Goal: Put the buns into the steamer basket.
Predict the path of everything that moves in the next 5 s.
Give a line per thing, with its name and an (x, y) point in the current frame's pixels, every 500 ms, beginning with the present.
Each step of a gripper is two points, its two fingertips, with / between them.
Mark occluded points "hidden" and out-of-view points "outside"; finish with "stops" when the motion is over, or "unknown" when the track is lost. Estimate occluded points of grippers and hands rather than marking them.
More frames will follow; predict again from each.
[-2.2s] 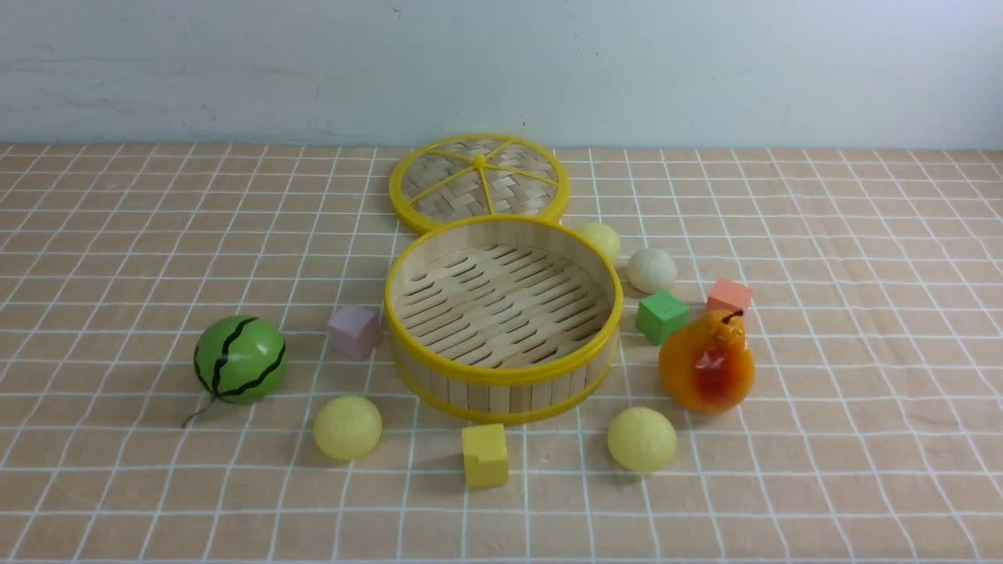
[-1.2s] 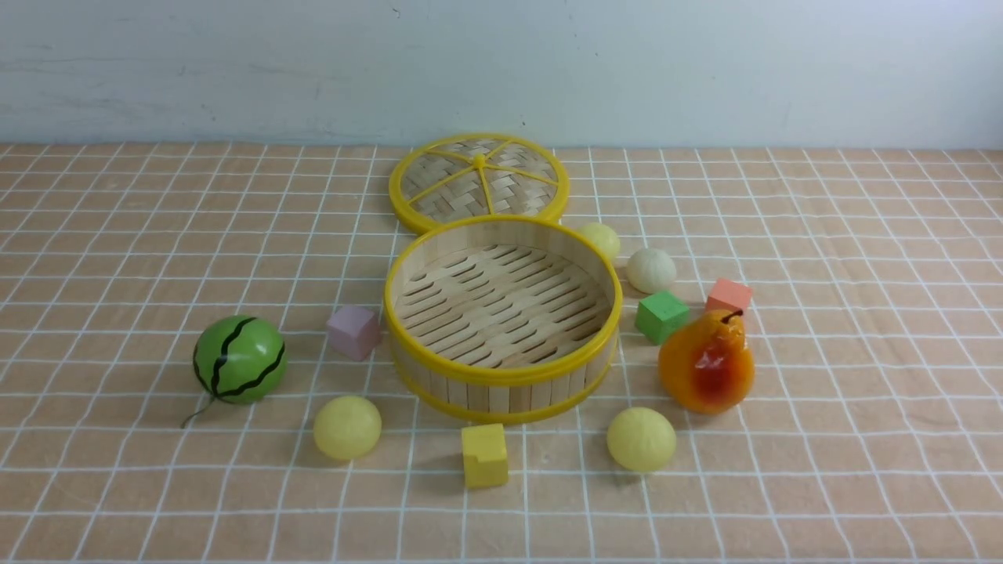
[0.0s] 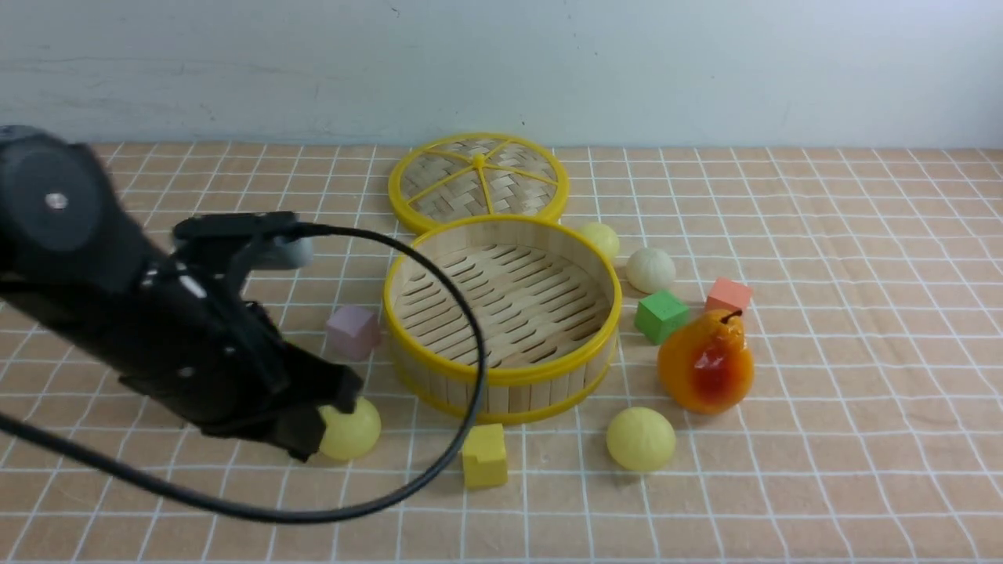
yellow bun: (348, 428) (348, 428) (348, 428) (355, 406) (447, 308) (450, 318) stops
robot's left gripper: (306, 431)/(306, 431) (335, 408)/(361, 415) (345, 407)/(373, 416) (358, 376)/(358, 376) (455, 289)/(460, 291) (410, 233)/(462, 244) (243, 309)/(243, 309) (136, 526)/(136, 526) (151, 561)/(151, 561) stops
robot's right gripper: outside outside outside outside outside outside outside outside outside outside (790, 476)/(790, 476)

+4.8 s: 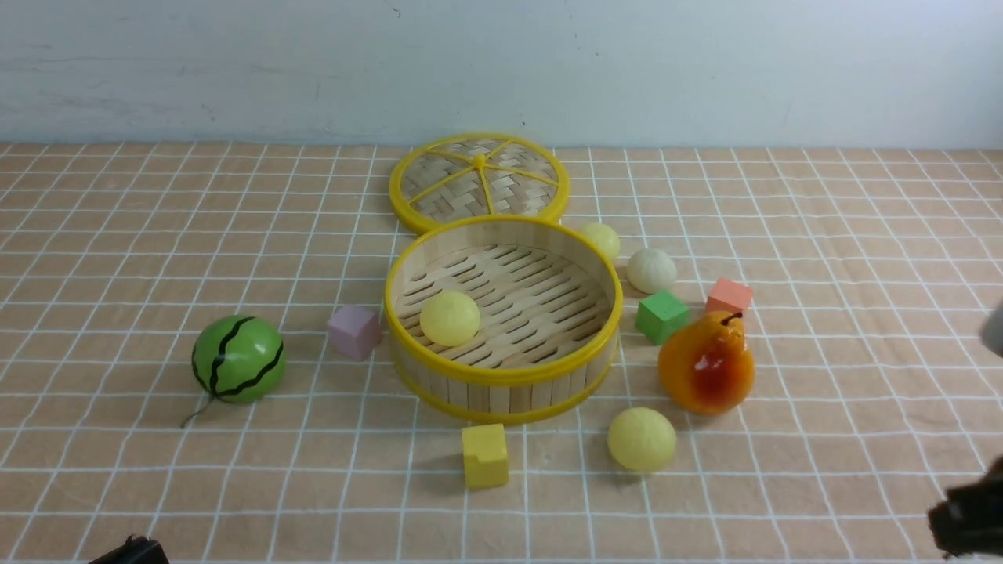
yellow bun: (641, 439) (625, 411) (595, 359) (564, 307) (544, 308) (528, 328) stops
white bun: (650, 269) (650, 269) (650, 269) (650, 269) (650, 269) (650, 269) (650, 269) (649, 266) (637, 255) (569, 240) (548, 285)
robot's right gripper: (944, 533)/(944, 533) (659, 442)/(669, 438) (621, 422)/(648, 410) (591, 324)/(591, 324) (520, 323)/(530, 318) (597, 230)/(645, 211) (636, 248)/(672, 240) (636, 257)/(665, 252) (655, 230)/(656, 230) (568, 226)/(570, 225) (540, 247)/(578, 239)

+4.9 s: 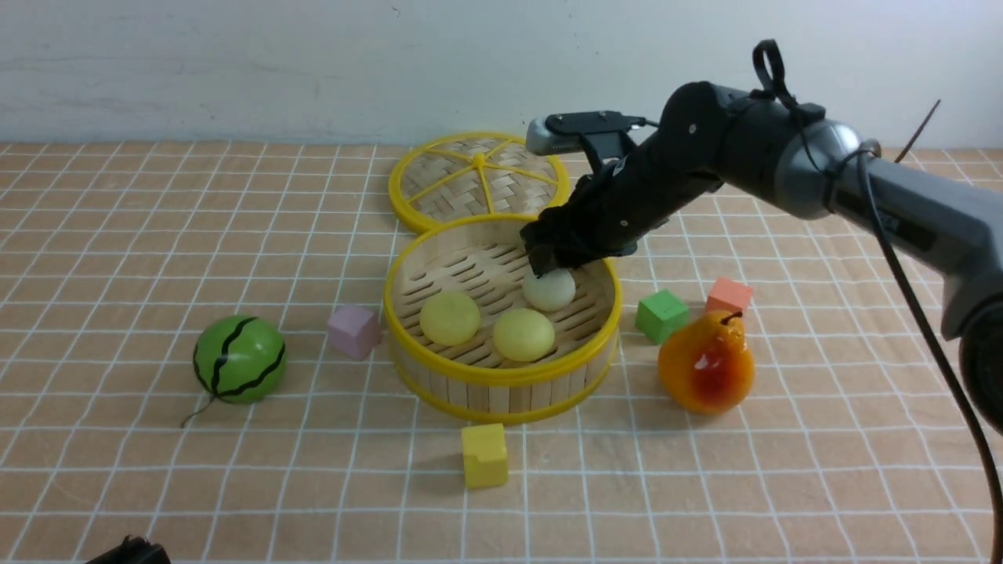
yellow bun: hidden (596, 244) (596, 244) (597, 242) (605, 227) (563, 204) (480, 276) (483, 285) stops
robot's right gripper: (536, 262)/(568, 256) (628, 220)/(660, 214) (591, 209)/(620, 207) (581, 224)/(606, 221) (604, 204)/(604, 204) (561, 175)/(561, 175) (463, 251)/(479, 247) (501, 183)/(530, 177) (739, 132)/(744, 132) outside outside

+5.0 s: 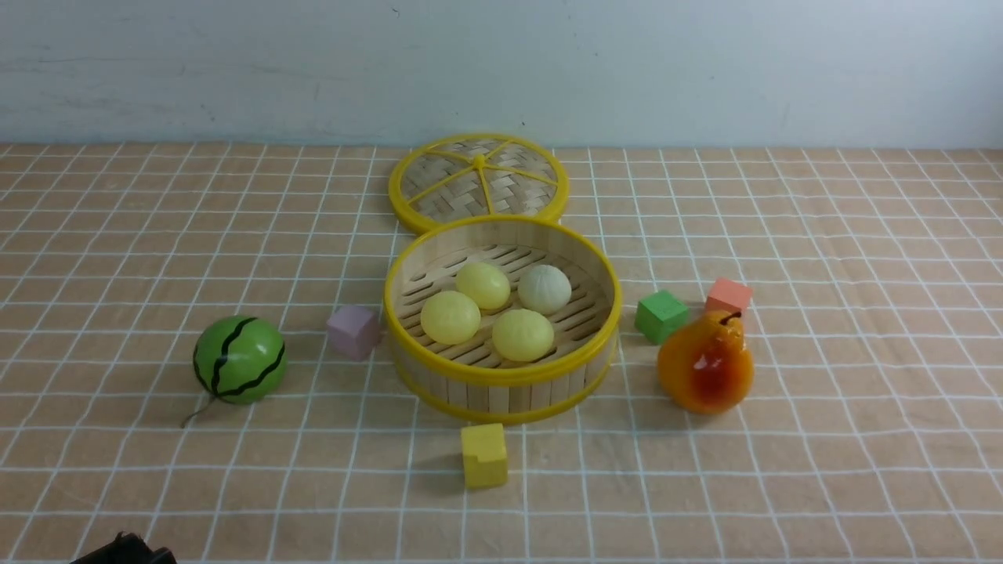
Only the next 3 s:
robot's left gripper: (138, 557)/outside (137, 557)/outside (139, 562)/outside (118, 550)/outside outside stops

